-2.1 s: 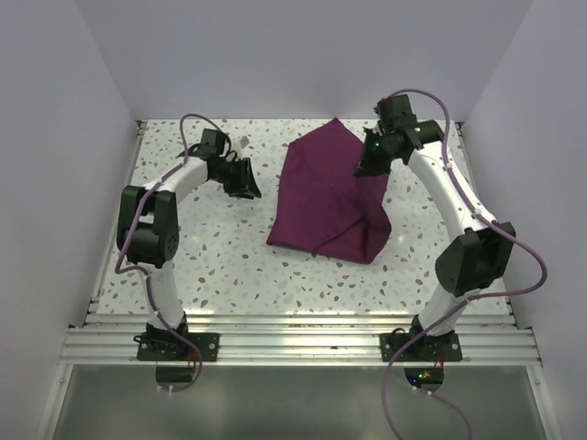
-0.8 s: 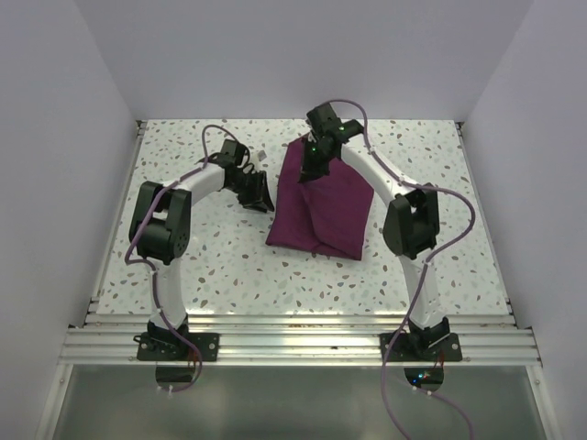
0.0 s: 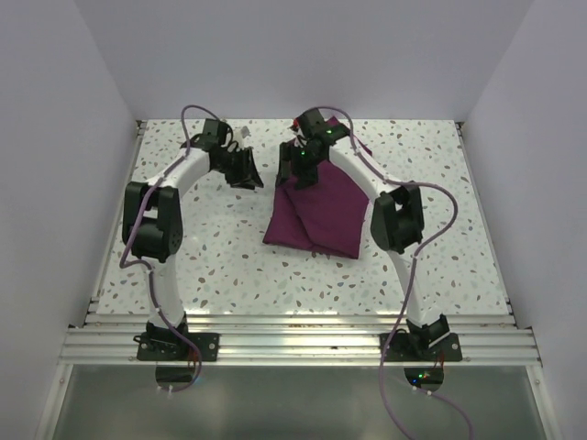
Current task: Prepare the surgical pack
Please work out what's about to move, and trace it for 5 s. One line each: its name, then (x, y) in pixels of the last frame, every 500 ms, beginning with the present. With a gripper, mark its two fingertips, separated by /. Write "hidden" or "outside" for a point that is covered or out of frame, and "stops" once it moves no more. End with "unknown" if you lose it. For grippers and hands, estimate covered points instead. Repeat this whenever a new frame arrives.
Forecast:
robot's left gripper: (256, 188)/(263, 186) (276, 171)/(280, 169) (295, 193)/(298, 190) (294, 195)/(297, 193) (291, 181)/(296, 179) (296, 170)/(299, 169) (296, 177)/(300, 176) (289, 182)/(292, 181) (281, 193)/(285, 191) (282, 176)/(287, 174) (287, 173)/(291, 171)
robot's right gripper: (278, 185)/(296, 188) (303, 206)/(303, 206) (302, 235)/(302, 235) (319, 235)/(319, 235) (337, 226)/(337, 226) (347, 175)/(347, 175) (348, 183)/(348, 183) (345, 182)/(345, 182) (339, 184)/(339, 184) (332, 170)/(332, 170) (314, 191)/(314, 191)

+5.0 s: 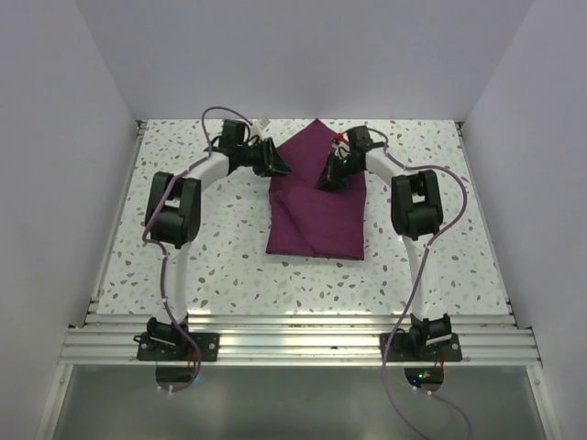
robot's left gripper: (287, 173)/(291, 171) (293, 171)/(297, 169) (289, 180)/(293, 177) (285, 175)/(289, 173) (284, 165)/(287, 162) (271, 155)/(275, 151) (265, 147)/(271, 142) (276, 151)/(283, 147) (281, 149)/(281, 149) (282, 142)/(282, 142) (284, 159)/(284, 159)
robot's right gripper: (314, 191)/(314, 191) (317, 187)/(317, 187) (355, 185)/(355, 185) (348, 178)/(348, 178) (348, 169)/(348, 169) (350, 155)/(355, 161) (359, 151)/(371, 161) (353, 150)/(364, 158) (349, 154)/(349, 154) (343, 142)/(344, 143) (357, 163)/(357, 164)

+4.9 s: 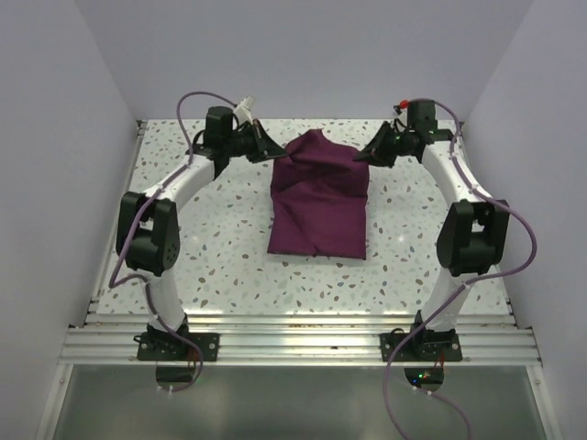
purple cloth: (319, 195) (319, 214) (319, 226) (319, 226) (319, 226) (319, 231) (318, 232) (317, 235) (318, 243) stops
robot's left gripper: (285, 153)/(285, 153) (278, 187)/(278, 187) (275, 219)/(275, 219) (274, 225)/(275, 225) (275, 227)/(276, 226) (275, 227)/(277, 227) (264, 222)/(268, 220) (251, 209)/(256, 207) (252, 212)/(258, 210) (257, 214)/(263, 211) (265, 203)/(270, 200)
robot's right gripper: (355, 159)/(356, 160) (360, 193)/(361, 193) (361, 232)/(364, 234) (343, 186)/(363, 192) (313, 177)/(328, 178) (306, 197)/(313, 199) (316, 210)/(316, 210) (317, 263)/(317, 263) (314, 290)/(321, 290) (350, 206)/(371, 211) (365, 208)/(379, 215)

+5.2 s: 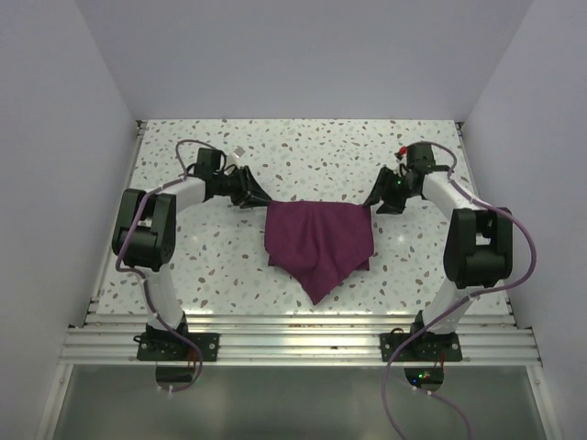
purple cloth: (319, 244) (319, 244) (319, 244) (319, 244) (322, 243) (322, 243) (322, 245) (323, 247) (323, 247) (323, 247) (313, 232)
robot's left gripper: (267, 203)/(271, 199) (270, 201)/(272, 199) (269, 204)/(274, 199) (274, 203)/(274, 203) (270, 206)/(273, 203) (267, 220)/(273, 215) (274, 234)/(274, 234) (272, 237)/(273, 236) (258, 232)/(265, 229) (245, 224)/(248, 222) (240, 215)/(250, 213)
robot's right gripper: (364, 205)/(376, 211) (361, 205)/(366, 208) (362, 206)/(366, 208) (365, 208)/(365, 208) (367, 204)/(373, 208) (367, 225)/(378, 232) (373, 244)/(373, 244) (378, 249)/(383, 251) (369, 263)/(379, 267) (359, 297)/(359, 297) (344, 233)/(344, 233)

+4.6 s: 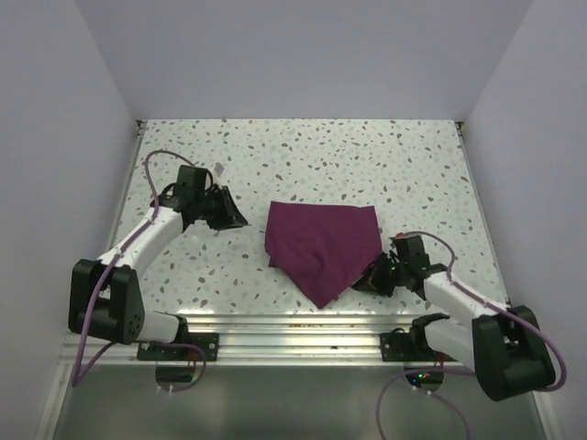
purple cloth: (323, 247) (309, 226) (302, 214) (302, 214) (301, 213) (301, 212) (302, 210) (301, 209) (297, 207) (294, 207) (292, 208)
robot's left gripper: (243, 224)/(247, 222) (253, 210)/(266, 210) (298, 223)/(316, 233) (301, 235)/(315, 247) (303, 241)/(306, 243) (307, 237)/(307, 237) (310, 235)/(310, 235) (312, 231)/(312, 231) (314, 228)/(314, 228) (316, 225)/(316, 225) (302, 219)/(314, 226)
robot's right gripper: (355, 287)/(355, 287) (344, 212)/(345, 213) (364, 223)/(386, 236) (363, 245)/(386, 258) (362, 247)/(384, 259) (358, 244)/(378, 256) (353, 227)/(362, 235) (336, 223)/(336, 223) (310, 214)/(310, 215) (300, 204)/(301, 205) (340, 191)/(344, 194)

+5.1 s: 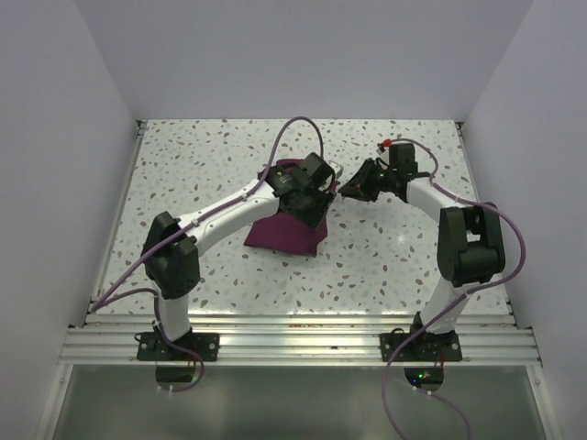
robot's left gripper: (303, 216)/(318, 224) (312, 217)/(327, 225) (312, 228)/(325, 236) (312, 236)/(312, 236) (312, 234)/(312, 234) (311, 233)/(311, 233) (304, 232)/(315, 237) (309, 186)/(337, 199) (305, 193)/(323, 201) (312, 201)/(315, 202) (314, 202)/(315, 202)
robot's right gripper: (339, 191)/(341, 194) (331, 214)/(333, 216) (329, 223)/(330, 224) (324, 225)/(325, 226) (310, 225)/(310, 225) (298, 217)/(298, 217) (331, 200)/(332, 201) (333, 192)/(333, 193) (335, 194)/(335, 194) (332, 190)/(332, 190) (331, 196)/(331, 196)

